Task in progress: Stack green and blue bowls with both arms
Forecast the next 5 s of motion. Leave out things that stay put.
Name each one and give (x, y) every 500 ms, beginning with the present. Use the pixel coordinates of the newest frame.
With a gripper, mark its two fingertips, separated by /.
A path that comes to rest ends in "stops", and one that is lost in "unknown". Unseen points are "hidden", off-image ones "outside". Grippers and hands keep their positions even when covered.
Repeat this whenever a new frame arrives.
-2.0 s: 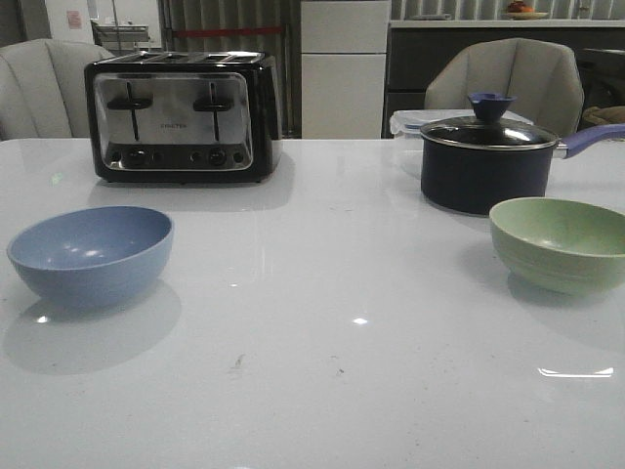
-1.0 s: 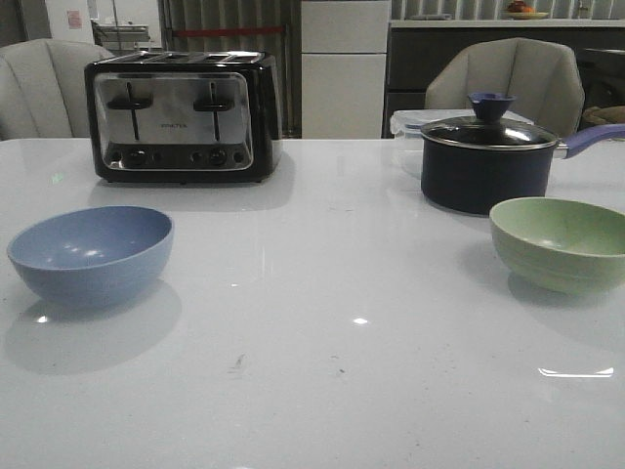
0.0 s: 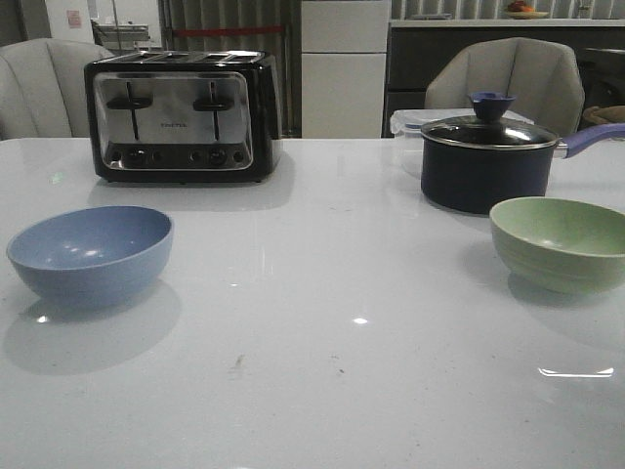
green bowl: (563, 245) (563, 245) (563, 245) (563, 245) (560, 238) (537, 192) (354, 254) (306, 315) stops
robot's right gripper: outside outside outside outside (615, 255)/outside (586, 200)/(606, 202) (388, 249)/(405, 246) (346, 305)/(380, 296) (343, 171)/(389, 163) (532, 81)/(581, 67) outside

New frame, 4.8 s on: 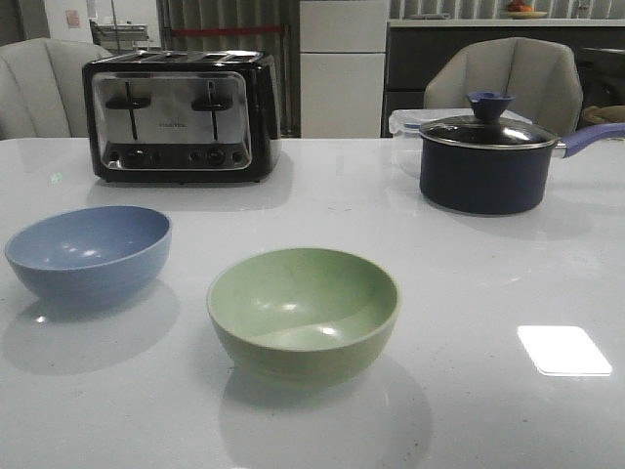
blue bowl: (91, 256) (91, 256) (91, 256) (98, 237) (119, 188) (151, 161) (236, 225) (304, 278) (307, 289) stops
robot's left gripper: outside outside outside/(33, 228) (10, 266)/(43, 265) (17, 252)/(32, 251) (110, 130)/(123, 130) (228, 181)/(240, 183) (243, 267)/(255, 270) (230, 257)/(270, 267) (120, 68)/(163, 74) outside

